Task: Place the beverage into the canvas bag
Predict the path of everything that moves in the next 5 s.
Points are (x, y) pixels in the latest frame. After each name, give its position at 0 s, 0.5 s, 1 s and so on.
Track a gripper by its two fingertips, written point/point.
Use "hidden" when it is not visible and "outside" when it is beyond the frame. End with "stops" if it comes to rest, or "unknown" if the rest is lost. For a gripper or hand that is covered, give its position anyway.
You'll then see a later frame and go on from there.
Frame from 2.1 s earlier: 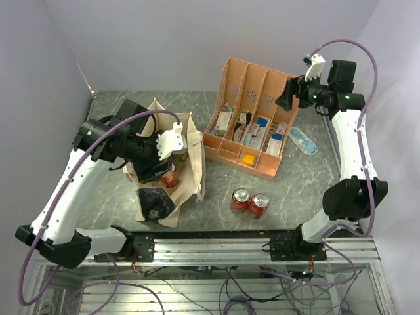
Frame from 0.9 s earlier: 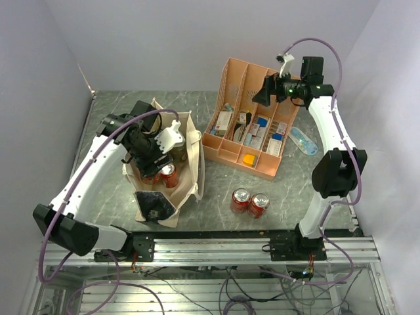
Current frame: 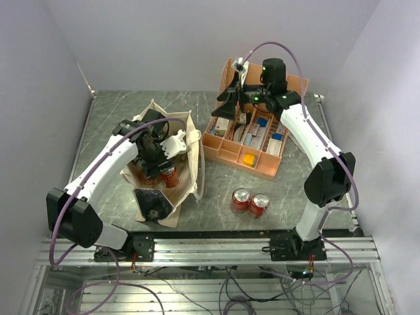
robot's left gripper: (147, 163)/(154, 178) (147, 166)/(154, 180) (148, 163)/(156, 176) (150, 164)/(159, 176) (150, 165)/(159, 178) (150, 167)/(158, 180) (150, 170)/(158, 183) (152, 171)/(159, 184) (151, 170)/(159, 184) (149, 171)/(158, 187) (150, 171)/(158, 188)

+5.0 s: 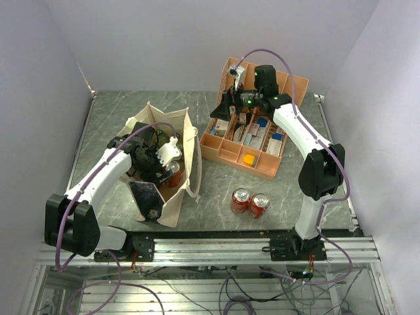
robot's left gripper: (150, 171)/(158, 188) (150, 169)/(158, 186) (152, 162)/(161, 179) (152, 156)/(161, 172) (149, 165)/(152, 186) (155, 175)/(150, 196) (161, 181)/(152, 200) (164, 187)/(154, 206) (161, 191)/(155, 205) (157, 183)/(152, 200) (154, 168)/(158, 184)
robot's right gripper: (211, 115)/(220, 104) (215, 109)/(224, 100) (219, 106)/(229, 99) (219, 102)/(228, 96) (220, 101)/(229, 96) (222, 110)/(231, 105) (226, 114)/(236, 106) (228, 119)/(238, 109) (229, 124)/(240, 113) stops

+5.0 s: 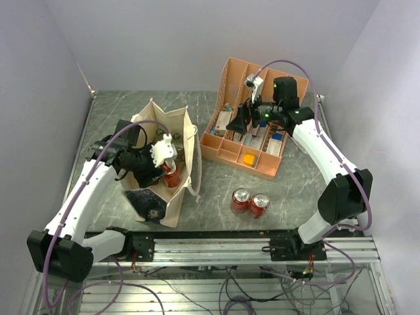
red soda can: hidden (159, 143) (161, 127) (163, 127) (164, 127) (165, 127) (168, 127) (172, 125) (173, 125) (172, 132) (171, 140)
robot's left gripper: (153, 167)/(158, 183) (151, 150)/(160, 164) (154, 130)/(164, 144) (160, 125)/(170, 139) (164, 129)/(173, 144) (165, 129)/(173, 144) (164, 130)/(173, 145) (152, 131)/(164, 152) (148, 158)/(153, 177) (162, 187)/(161, 196) (160, 199)/(158, 206)
robot's right gripper: (227, 127)/(238, 115) (221, 120)/(232, 108) (186, 121)/(189, 102) (167, 126)/(170, 108) (162, 129)/(163, 112) (162, 131)/(162, 115) (163, 131)/(163, 117) (173, 121)/(176, 110) (170, 124)/(173, 113) (169, 132)/(171, 119) (173, 144)/(174, 129)

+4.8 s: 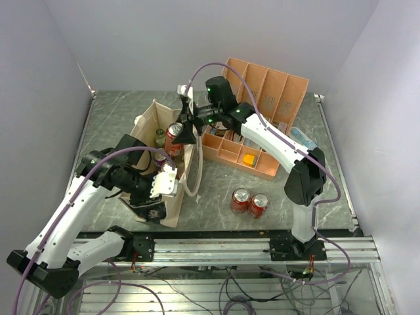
red soda can: (174, 139) (166, 142) (163, 144) (161, 143) (156, 156) (154, 172) (154, 181) (155, 188) (157, 189) hidden hidden
robot's left gripper: (159, 198)/(158, 205) (163, 189)/(162, 202) (151, 164)/(158, 183) (124, 130)/(143, 140) (112, 132)/(132, 134) (128, 145)/(138, 145) (135, 146)/(135, 146) (132, 144)/(132, 144) stops
robot's right gripper: (173, 141)/(174, 128) (166, 144)/(166, 129) (158, 149)/(159, 134) (159, 144)/(161, 128) (154, 162)/(152, 146) (153, 179)/(149, 164) (154, 190)/(148, 175) (155, 198)/(149, 184) (159, 201)/(153, 187) (155, 197)/(150, 182) (154, 193)/(150, 178)

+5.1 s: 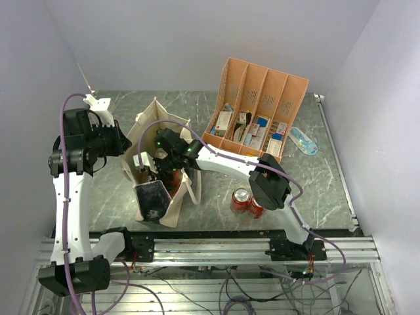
red soda can: (240, 201) (240, 201) (240, 201) (240, 201) (240, 201) (240, 201) (239, 201) (239, 201) (238, 200) (227, 172) (199, 146)
robot's left gripper: (131, 143)/(131, 143) (131, 143)/(131, 143) (131, 143)/(131, 143) (131, 143)/(131, 143) (130, 139)/(130, 139) (129, 140)/(129, 140) (129, 143)/(129, 143) (127, 144)/(127, 144) (126, 143)/(126, 143) (124, 139)/(128, 140) (120, 126)/(133, 136)
robot's right gripper: (154, 193)/(150, 178) (153, 193)/(148, 175) (149, 190)/(144, 169) (144, 169)/(143, 145) (174, 129)/(179, 100) (234, 183)/(238, 158) (243, 201)/(244, 177) (241, 207)/(241, 186) (239, 205)/(239, 188) (230, 188)/(232, 172) (204, 136)/(210, 116)

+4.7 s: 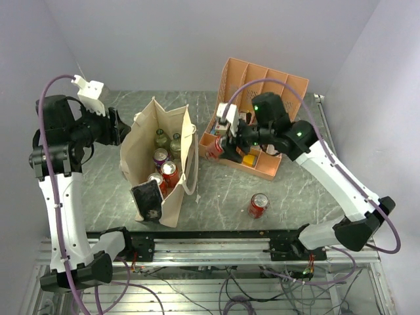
red soda can: (217, 148) (183, 144) (165, 147) (169, 159) (171, 167) (170, 169) (170, 174) (173, 181) (173, 187) (173, 192) (172, 195)
robot's left gripper: (117, 123)/(131, 128) (133, 146)/(142, 159) (152, 174)/(157, 189) (158, 196)/(158, 196) (158, 210)/(158, 210) (157, 215)/(157, 215) (153, 216)/(153, 216) (153, 210)/(153, 210) (156, 198)/(156, 198) stops
robot's right gripper: (219, 155)/(223, 138) (179, 135)/(185, 116) (164, 151)/(170, 135) (169, 164)/(174, 149) (173, 171)/(177, 156) (169, 170)/(173, 155) (171, 182)/(171, 166) (174, 186)/(174, 170) (173, 190)/(172, 175) (171, 195)/(168, 181) (167, 200)/(166, 185)

